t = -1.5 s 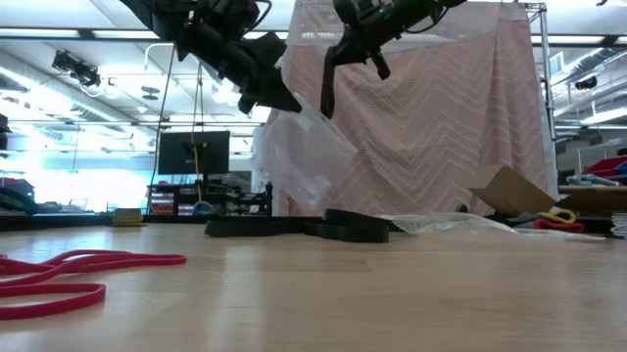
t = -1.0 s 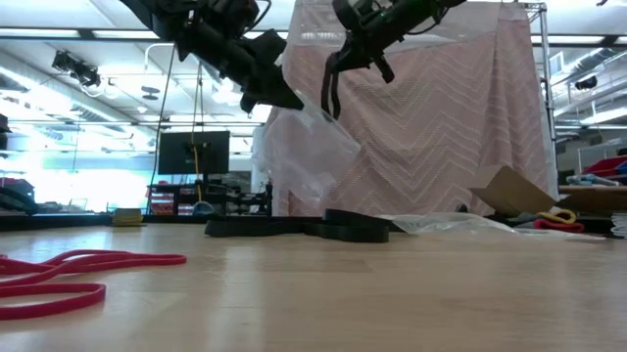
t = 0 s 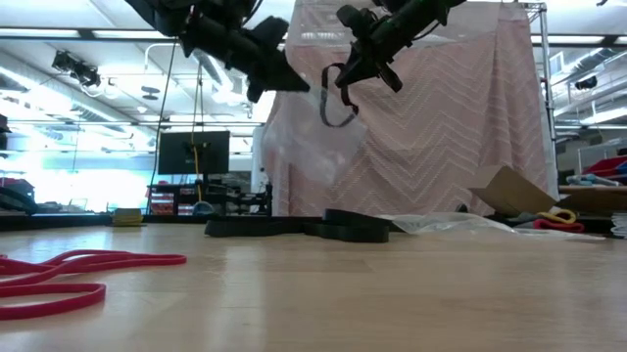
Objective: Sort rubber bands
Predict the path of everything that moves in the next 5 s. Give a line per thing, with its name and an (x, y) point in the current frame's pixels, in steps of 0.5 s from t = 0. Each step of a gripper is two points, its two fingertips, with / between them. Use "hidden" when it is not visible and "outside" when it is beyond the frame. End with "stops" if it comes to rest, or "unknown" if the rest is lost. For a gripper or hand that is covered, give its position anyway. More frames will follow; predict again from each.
clear plastic bag: (313, 134) (315, 130) (316, 126) (317, 126) (317, 130) (314, 117) (297, 91) (294, 99) (305, 116) (312, 127) (313, 119)
black rubber band: (338, 96) (338, 100) (338, 103) (338, 105) (339, 105) (339, 98) (321, 91) (310, 106) (329, 106) (341, 102) (343, 102)
robot's left gripper: (309, 90)/(309, 90) (306, 89)/(306, 89) (309, 81)/(309, 81) (308, 81)/(309, 81) (303, 90)/(303, 90) (311, 73)/(311, 73) (318, 50)/(318, 50) (309, 83)/(309, 83) (305, 79)/(305, 79) (301, 82)/(301, 82) (301, 73)/(301, 73)
robot's right gripper: (337, 84)/(337, 84) (334, 79)/(334, 79) (332, 76)/(332, 76) (340, 91)/(340, 91) (337, 85)/(337, 85) (337, 78)/(337, 78) (333, 80)/(333, 80) (307, 74)/(308, 78) (303, 68)/(307, 84) (315, 70)/(315, 70) (322, 75)/(322, 75)

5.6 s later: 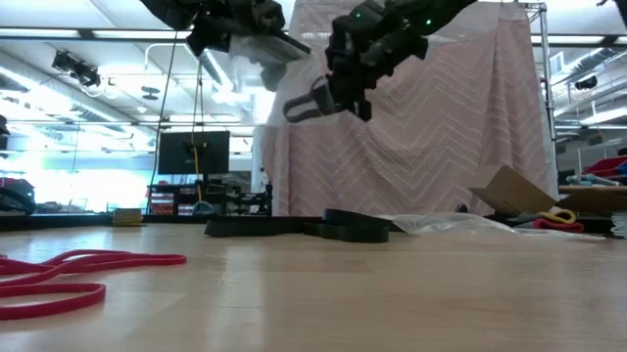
clear plastic bag: (287, 82) (269, 99) (259, 86) (254, 74) (256, 80) (292, 95) (321, 103) (308, 88) (259, 114) (240, 114) (235, 111)
black rubber band: (310, 103) (305, 94) (297, 83) (291, 77) (297, 79) (324, 80) (332, 109) (305, 100) (243, 132) (216, 141) (212, 139)
robot's left gripper: (310, 53)/(310, 53) (299, 74)/(299, 74) (300, 64)/(300, 64) (301, 62)/(301, 62) (300, 69)/(300, 69) (299, 72)/(299, 72) (307, 59)/(307, 59) (290, 52)/(290, 52) (248, 76)/(248, 76) (237, 58)/(237, 58) (234, 59)/(234, 59)
robot's right gripper: (318, 103)/(318, 103) (296, 77)/(296, 78) (291, 62)/(293, 88) (279, 48)/(280, 74) (291, 46)/(292, 74) (312, 34)/(312, 61) (326, 27)/(329, 53) (345, 23)/(349, 47) (346, 109)/(352, 127) (346, 179)/(348, 191) (329, 197)/(329, 204)

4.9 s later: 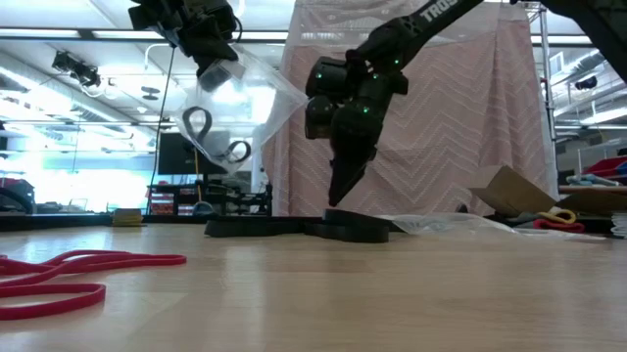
clear plastic bag: (236, 111) (232, 110) (232, 110) (232, 110) (232, 110) (232, 110) (232, 110) (232, 110) (255, 115) (277, 119) (300, 123)
black rubber band: (214, 139) (207, 140) (207, 140) (207, 140) (207, 140) (207, 140) (207, 140) (207, 140) (231, 142) (255, 145) (282, 147)
black rubber band: (361, 221) (361, 221) (361, 221) (358, 222) (358, 222) (358, 222) (358, 222) (358, 221) (350, 159) (343, 97) (341, 61)
robot's left gripper: (235, 58)/(235, 58) (231, 60)/(231, 60) (231, 59)/(231, 59) (231, 59)/(231, 59) (231, 60)/(231, 60) (231, 60)/(231, 60) (231, 60)/(231, 60) (231, 60)/(231, 60) (231, 61)/(231, 61) (260, 71)/(260, 71) (297, 88)/(297, 88)
robot's right gripper: (332, 197)/(332, 204) (330, 197)/(329, 199) (340, 216)/(338, 218) (325, 210)/(325, 210) (326, 188)/(324, 191) (337, 212)/(334, 216) (325, 209)/(324, 211) (332, 223)/(332, 224) (313, 194)/(313, 194) (330, 74)/(330, 74) (339, 32)/(339, 32)

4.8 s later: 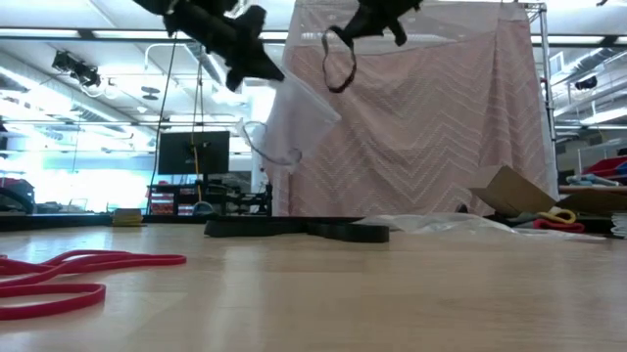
clear plastic bag: (291, 121) (313, 125) (316, 122) (316, 117) (316, 112) (316, 103) (303, 78) (291, 75) (296, 101) (283, 85) (269, 68)
black rubber band: (269, 147) (302, 149) (304, 146) (304, 140) (303, 133) (300, 123) (287, 89) (278, 83) (278, 123) (258, 101) (238, 80)
black rubber band: (339, 60) (344, 63) (344, 62) (344, 71) (344, 82) (345, 88) (336, 84) (322, 88) (318, 93) (307, 82) (297, 71)
robot's left gripper: (283, 79)/(283, 79) (307, 82)/(307, 82) (309, 77)/(309, 77) (315, 68)/(315, 68) (310, 68)/(310, 68) (312, 55)/(312, 55) (312, 49)/(312, 49) (298, 66)/(298, 66) (301, 51)/(301, 51) (298, 55)/(298, 55) (296, 59)/(296, 59)
robot's right gripper: (342, 37)/(342, 37) (338, 38)/(338, 38) (337, 37)/(337, 37) (334, 33)/(334, 33) (339, 66)/(339, 66) (342, 74)/(342, 74) (335, 68)/(335, 68) (309, 60)/(309, 60) (305, 77)/(305, 77) (301, 77)/(301, 77) (290, 55)/(288, 67)

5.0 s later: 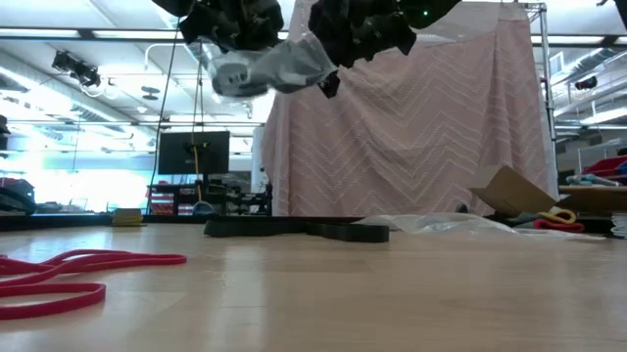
clear plastic bag: (269, 68) (284, 89) (298, 109) (294, 116) (264, 101) (231, 77) (210, 66) (204, 74) (219, 86) (259, 92) (298, 97)
black rubber band: (238, 80) (258, 109) (278, 138) (277, 147) (246, 126) (210, 99) (187, 88) (181, 95) (197, 107) (238, 114) (278, 121)
black rubber band: (297, 71) (309, 87) (322, 103) (316, 110) (283, 103) (253, 79) (237, 66) (232, 74) (246, 84) (282, 88) (317, 93)
black rubber band: (348, 233) (348, 233) (348, 233) (348, 233) (348, 233) (348, 233) (348, 233) (348, 232) (350, 202) (356, 129) (362, 57)
robot's left gripper: (296, 59)/(296, 59) (306, 65)/(306, 65) (301, 69)/(301, 69) (300, 70)/(300, 70) (283, 44)/(283, 44) (231, 35)/(231, 35) (208, 7)/(208, 7) (206, 30)/(206, 30) (213, 31)/(213, 31) (243, 42)/(243, 42) (291, 48)/(291, 48)
robot's right gripper: (290, 55)/(288, 67) (287, 53)/(285, 73) (301, 64)/(300, 83) (308, 41)/(308, 60) outside/(337, 11) (323, 107)/(324, 121) (323, 206)/(327, 213) (326, 227)/(329, 232) (336, 214)/(336, 214) (352, 56)/(352, 56) (354, 27)/(354, 27)

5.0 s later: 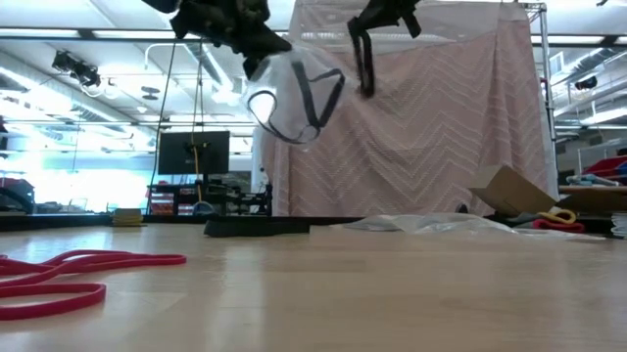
clear plastic bag: (298, 97) (313, 104) (324, 105) (327, 98) (330, 92) (318, 83) (308, 76) (309, 80) (310, 83) (312, 97) (313, 112)
black rubber band: (278, 121) (294, 129) (304, 131) (306, 124) (308, 117) (296, 104) (287, 97) (287, 109) (289, 113) (293, 126) (290, 136)
black rubber band: (317, 93) (332, 100) (343, 102) (347, 97) (351, 92) (333, 83) (317, 77) (310, 87) (312, 91) (316, 101) (321, 114)
black rubber band: (362, 57) (358, 47) (354, 44) (352, 51) (349, 59) (335, 60) (322, 63) (318, 69) (318, 74) (319, 95) (320, 120)
robot's left gripper: (291, 48)/(291, 48) (306, 62)/(306, 62) (313, 60)/(313, 60) (317, 53)/(317, 53) (323, 45)/(323, 45) (315, 32)/(315, 32) (320, 31)/(320, 31) (316, 52)/(316, 52) (317, 54)/(317, 54) (310, 65)/(310, 65) (308, 68)/(308, 68)
robot's right gripper: (354, 27)/(354, 27) (350, 18)/(350, 18) (350, 18)/(350, 18) (349, 15)/(349, 15) (345, 38)/(345, 38) (346, 35)/(346, 35) (319, 59)/(319, 59) (304, 45)/(304, 61) (313, 52)/(313, 70) (321, 27)/(322, 43) outside/(346, 9)

